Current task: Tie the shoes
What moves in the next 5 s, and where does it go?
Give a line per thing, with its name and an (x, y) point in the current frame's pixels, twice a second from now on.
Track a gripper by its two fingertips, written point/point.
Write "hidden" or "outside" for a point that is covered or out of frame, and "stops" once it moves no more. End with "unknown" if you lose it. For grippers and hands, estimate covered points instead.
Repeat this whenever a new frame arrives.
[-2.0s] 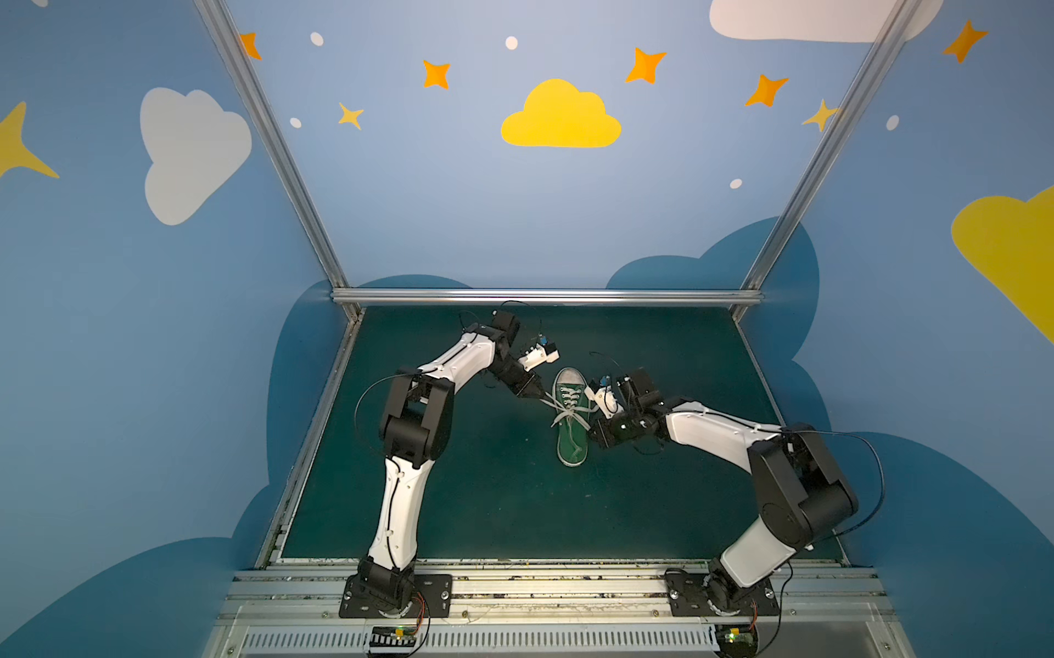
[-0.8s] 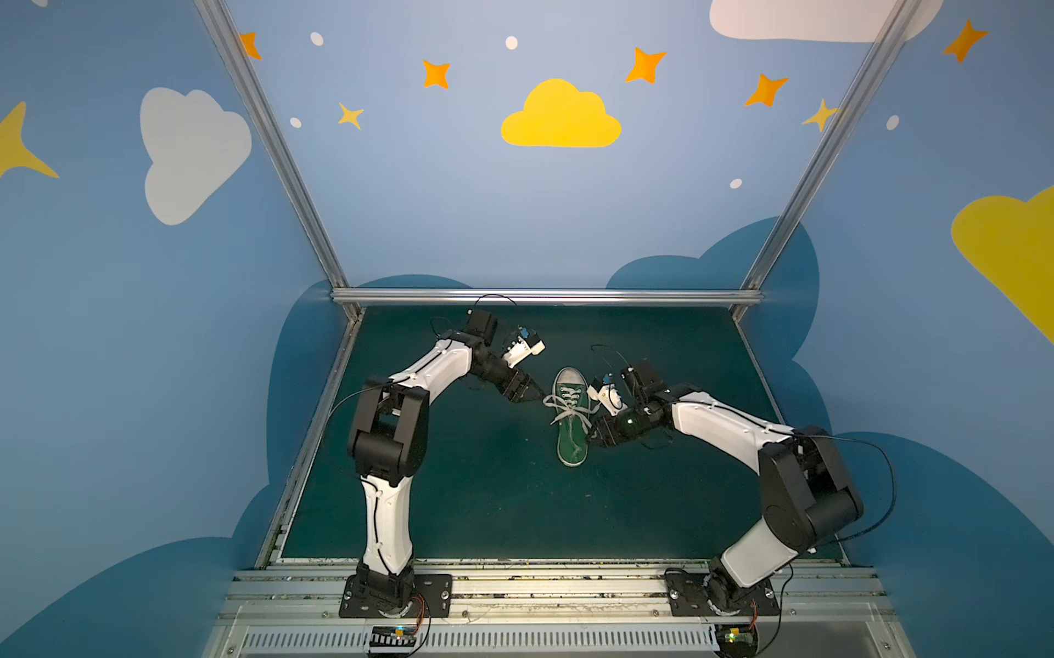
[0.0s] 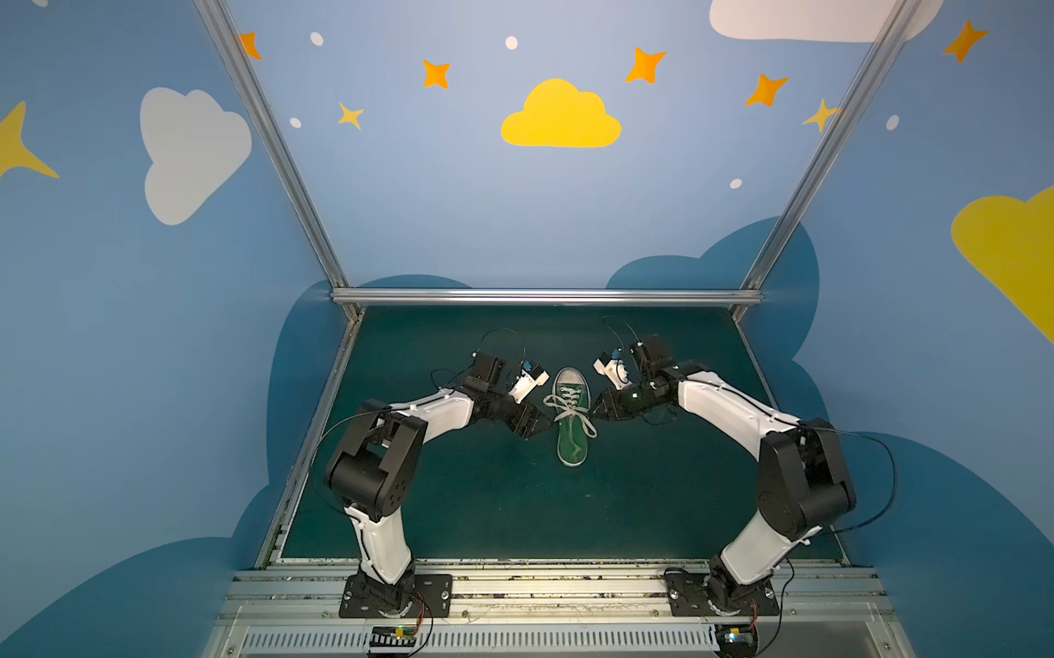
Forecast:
left gripper: (553, 424)/(548, 429) (552, 419)/(546, 427) (556, 417)/(549, 425) (559, 417)/(554, 423) (560, 418)/(557, 422) (556, 420)/(554, 423) (549, 422)/(548, 425) (545, 424)/(543, 427) (546, 423)/(542, 430) (545, 410)/(541, 422) (554, 402)/(551, 412)
right gripper: (590, 410)/(593, 415) (577, 405)/(580, 410) (571, 409)/(574, 414) stops

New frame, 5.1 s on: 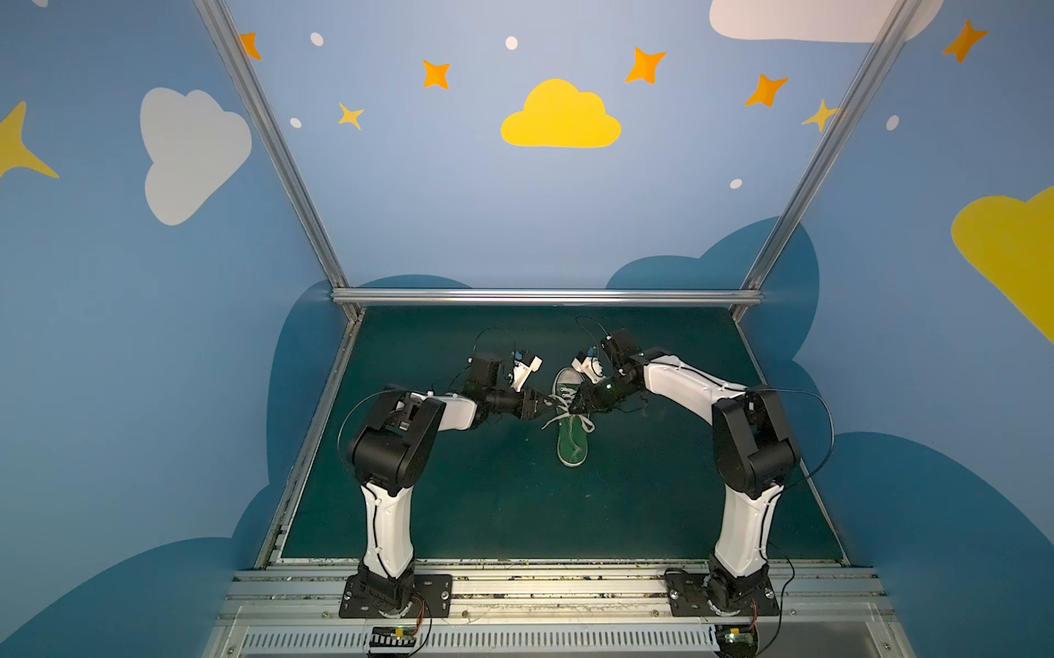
left gripper: (557, 401)/(553, 410) (553, 401)/(552, 408) (555, 403)/(553, 410) (560, 405)/(558, 410) (563, 406)/(561, 411) (556, 407)/(554, 412) (551, 408)/(550, 413) (549, 408)/(547, 413) (546, 401)/(544, 406) (553, 407)/(550, 414) (530, 394)/(524, 405)
right gripper: (568, 408)/(571, 413) (568, 410)/(571, 413) (568, 410)/(571, 413) (568, 410)/(571, 413) (568, 410)/(571, 413) (568, 410)/(571, 413) (568, 410)/(571, 413) (569, 409)/(572, 414) (571, 409)/(575, 414) (576, 414)/(579, 419) (615, 410)/(620, 419)

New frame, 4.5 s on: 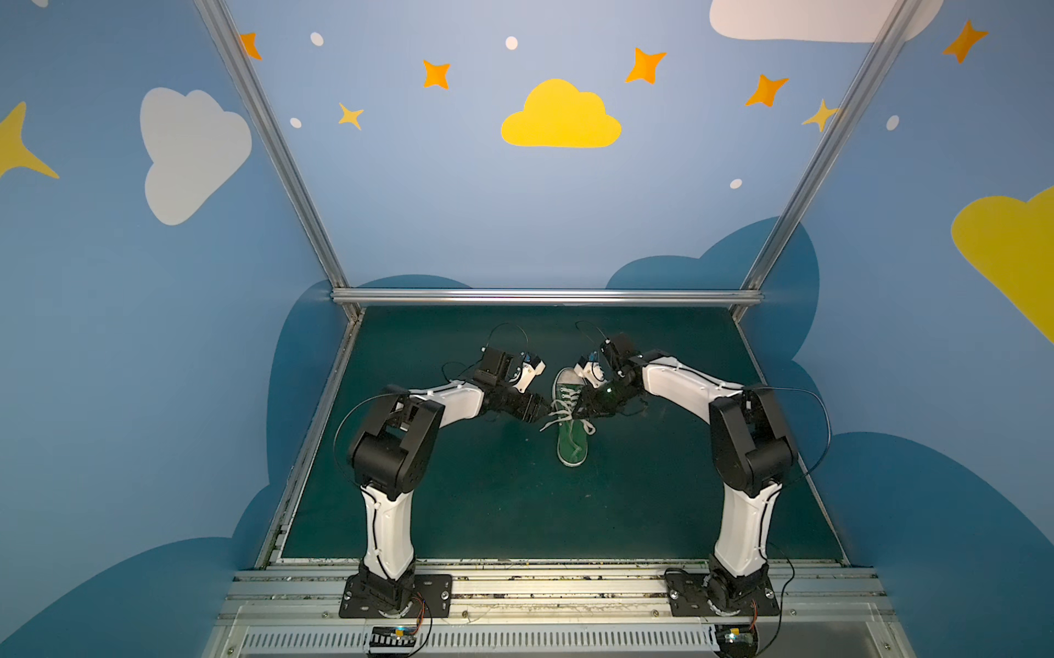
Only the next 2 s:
left gripper: (555, 408)/(552, 415) (531, 395)/(525, 405) (506, 383)/(498, 397) (477, 393)/(473, 414) (455, 415)/(456, 433)
right gripper: (573, 415)/(576, 419) (612, 410)/(617, 419) (651, 407)/(657, 421) (671, 408)/(672, 429) (676, 403)/(674, 423)

